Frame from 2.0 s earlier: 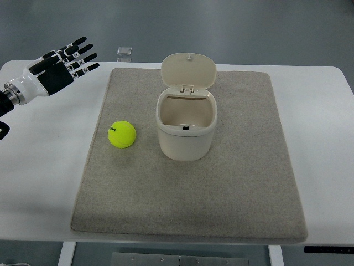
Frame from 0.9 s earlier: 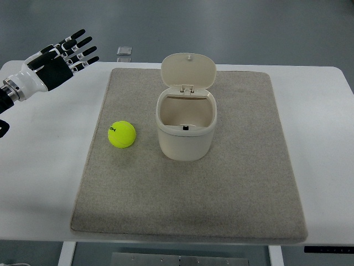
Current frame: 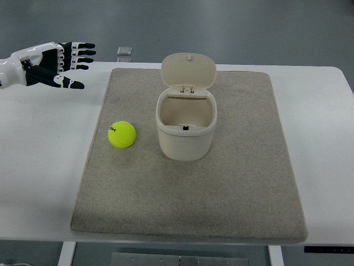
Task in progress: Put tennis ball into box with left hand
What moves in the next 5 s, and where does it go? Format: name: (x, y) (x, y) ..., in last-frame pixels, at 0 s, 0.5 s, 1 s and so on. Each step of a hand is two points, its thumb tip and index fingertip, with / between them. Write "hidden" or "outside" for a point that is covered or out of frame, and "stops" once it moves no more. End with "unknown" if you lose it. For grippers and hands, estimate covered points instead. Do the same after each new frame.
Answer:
yellow tennis ball: (122, 134) (122, 134) (122, 134) (122, 134) (122, 134) (122, 134) (122, 134) (122, 134) (120, 135) (121, 136) (107, 121)
left robot hand: (84, 86)/(95, 46) (93, 121)/(116, 78) (95, 143)/(128, 106) (99, 145)/(135, 113) (103, 148)/(142, 120) (108, 149)/(147, 124) (108, 150)/(143, 129) (111, 148)/(139, 132) (111, 148)/(137, 135) (113, 149)/(137, 135) (99, 135)/(126, 121)

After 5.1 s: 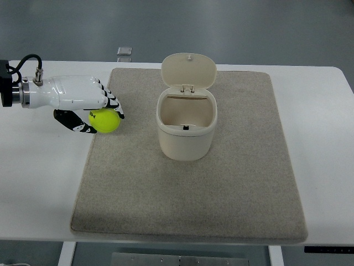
yellow tennis ball: (105, 118) (121, 112) (138, 105) (154, 99) (168, 101) (178, 104) (183, 106) (183, 107) (196, 121) stops
left robot hand: (96, 132)/(123, 118) (112, 125)/(141, 112) (128, 118)/(159, 107) (143, 111)/(176, 101) (157, 113)/(189, 103) (167, 116)/(199, 107) (171, 118)/(202, 109) (171, 118)/(203, 109) (165, 119)/(208, 106) (138, 120)/(181, 106) (110, 119)/(153, 94)

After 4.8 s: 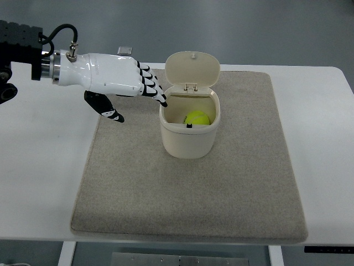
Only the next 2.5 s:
left robot hand: (123, 121)/(166, 106) (96, 118)/(138, 82) (99, 91)/(118, 44) (103, 68)/(101, 22) (94, 52)/(89, 22) (85, 40)/(86, 23)

